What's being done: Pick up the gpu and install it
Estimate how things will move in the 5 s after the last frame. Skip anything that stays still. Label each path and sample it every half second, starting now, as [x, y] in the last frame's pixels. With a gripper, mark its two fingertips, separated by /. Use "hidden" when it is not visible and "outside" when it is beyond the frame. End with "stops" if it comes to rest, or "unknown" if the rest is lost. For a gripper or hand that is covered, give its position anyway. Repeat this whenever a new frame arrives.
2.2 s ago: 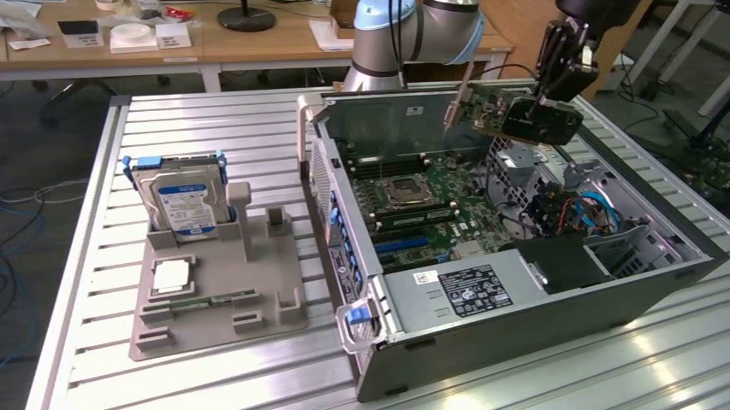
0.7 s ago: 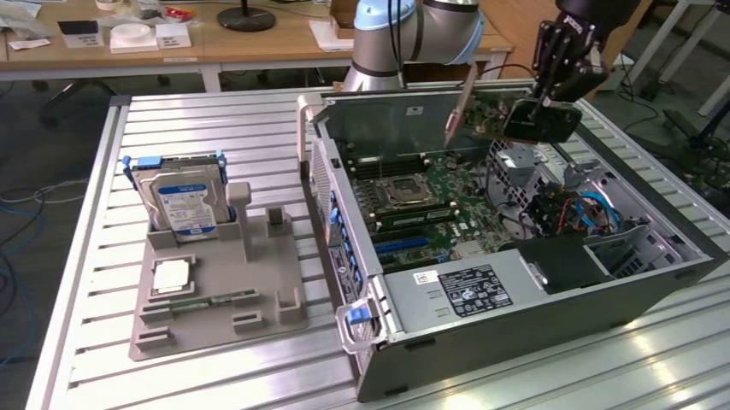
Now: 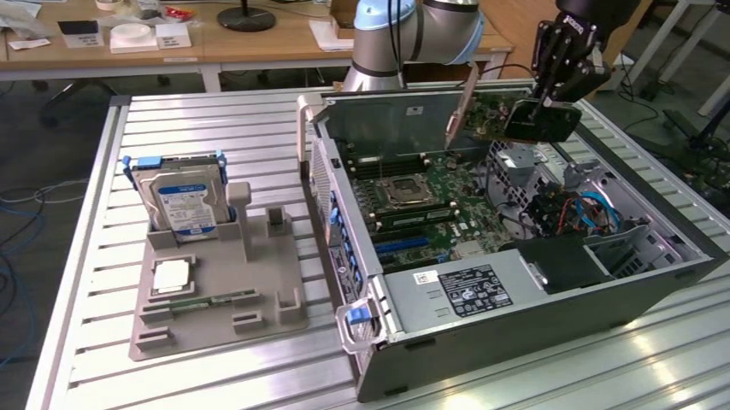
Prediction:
graphics card: [516, 114] [516, 115] [515, 116] [515, 117] [515, 118] [515, 119] [513, 120] [511, 122] [509, 123] stops

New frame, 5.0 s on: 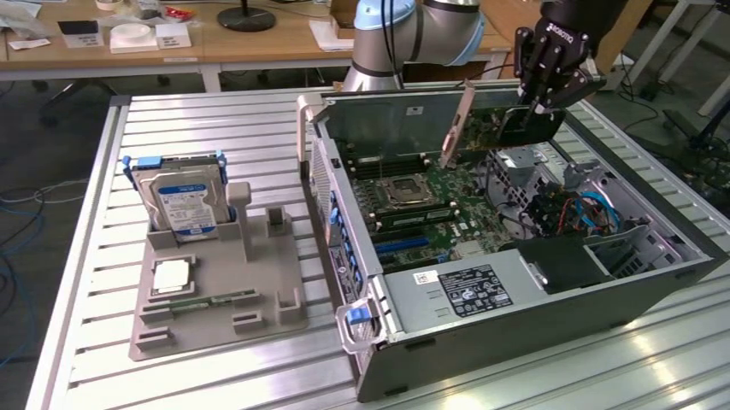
graphics card: [504, 126] [502, 128] [500, 130] [498, 131] [494, 133] [489, 134] [485, 136] [481, 138] [477, 140] stops
gripper: [520, 116]/[528, 124] [520, 116]/[528, 124] [520, 119]/[527, 127] [516, 122]/[523, 129] [510, 123]/[517, 131] [505, 124]/[512, 131] [501, 126]/[508, 133] [496, 127]/[503, 135] [494, 129]/[500, 137] [491, 131]/[498, 139] [489, 134]/[496, 142]

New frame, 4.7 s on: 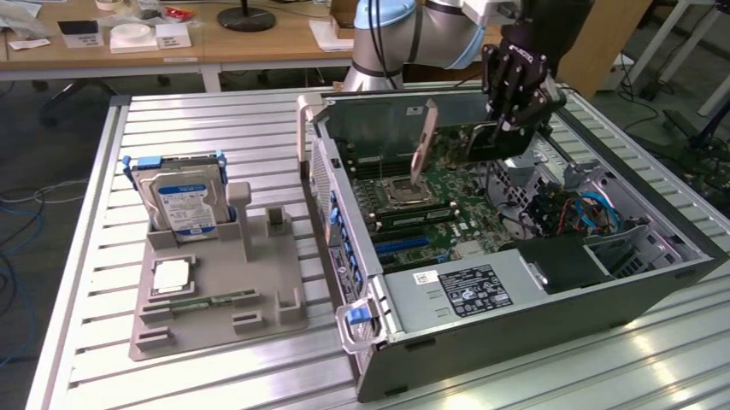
graphics card: [473, 142] [472, 144] [471, 144] [468, 147] [465, 150] [462, 153] [460, 157] [457, 160] stops
gripper: [490, 132]/[497, 140] [489, 134]/[496, 142] [488, 134]/[495, 142] [485, 137]/[491, 145] [482, 139]/[488, 147] [479, 141]/[486, 150] [476, 146]/[483, 154] [474, 150]/[480, 159] stops

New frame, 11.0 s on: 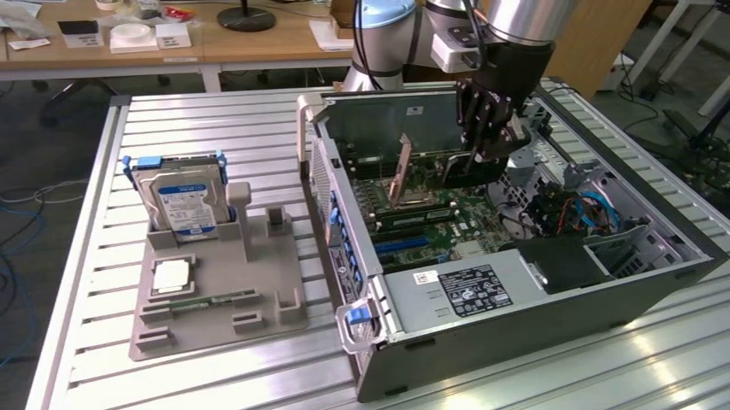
graphics card: [448, 171] [447, 175] [446, 179] [446, 181] [445, 183] [444, 184] [443, 184] [441, 187] [440, 189] [439, 192] [437, 195]
gripper: [465, 162]/[471, 170] [465, 162]/[471, 170] [464, 168]/[470, 176] [463, 169]/[469, 177] [463, 170]/[469, 179] [462, 173]/[468, 182] [461, 174]/[466, 182] [460, 175]/[465, 183] [459, 177]/[465, 185] [457, 178]/[462, 187] [455, 183]/[460, 192]

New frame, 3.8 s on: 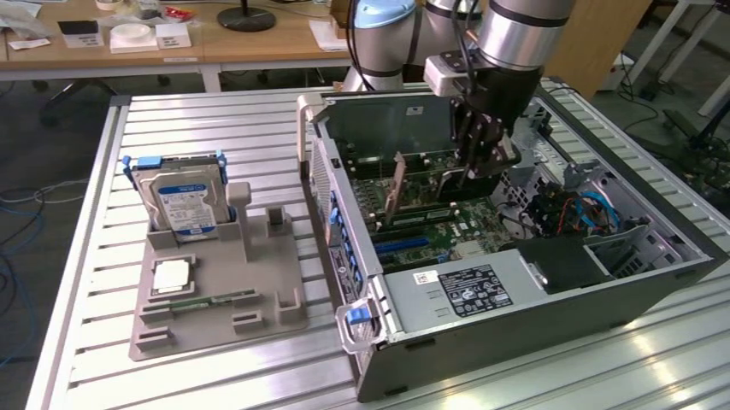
graphics card: [440, 188] [439, 191] [438, 194] [436, 196] [436, 198] [432, 198] stops
gripper: [459, 177]/[465, 185] [458, 178]/[463, 186] [455, 181]/[461, 190] [453, 186]/[459, 194] [453, 187]/[458, 195] [451, 187]/[456, 196] stops

